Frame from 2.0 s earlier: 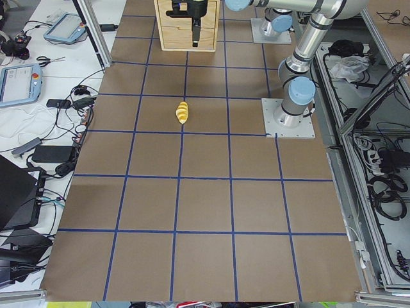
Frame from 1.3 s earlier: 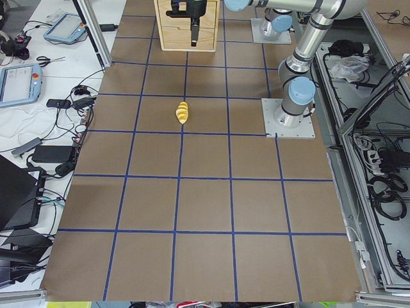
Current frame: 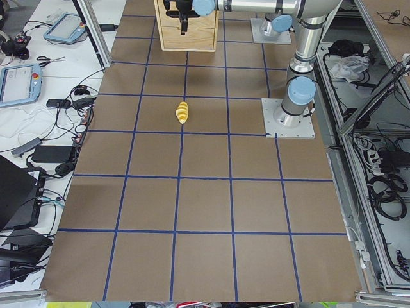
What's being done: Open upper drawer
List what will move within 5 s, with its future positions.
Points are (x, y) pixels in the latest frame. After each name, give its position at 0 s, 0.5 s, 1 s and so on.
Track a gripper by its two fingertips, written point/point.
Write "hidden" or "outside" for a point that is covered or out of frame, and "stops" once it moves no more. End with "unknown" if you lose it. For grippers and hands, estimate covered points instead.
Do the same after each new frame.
black robot gripper: (183, 35)/(184, 30) (183, 31)/(184, 26) (183, 27)/(184, 23) (183, 28)/(185, 24) (184, 29)/(186, 26) (184, 30)/(186, 27) (184, 31)/(186, 27) (186, 33)/(186, 30) (186, 35)/(187, 33) (186, 38)/(187, 36) (186, 41)/(187, 39)

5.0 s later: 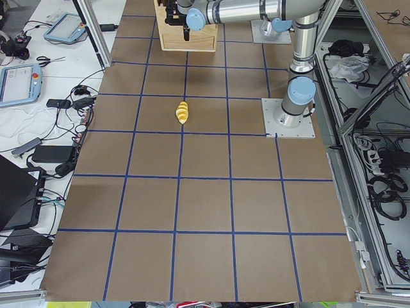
wooden drawer with black handle: (186, 13) (186, 15) (186, 18) (186, 20) (186, 20) (186, 22) stops
black robot gripper: (186, 40)/(187, 38) (186, 43)/(187, 41) (186, 45)/(186, 43) (186, 47)/(186, 45) (185, 48)/(185, 46) (184, 50)/(184, 47) (183, 51)/(183, 49) (182, 53)/(183, 50) (184, 53)/(184, 49) (187, 52)/(188, 47) (189, 51)/(189, 45)

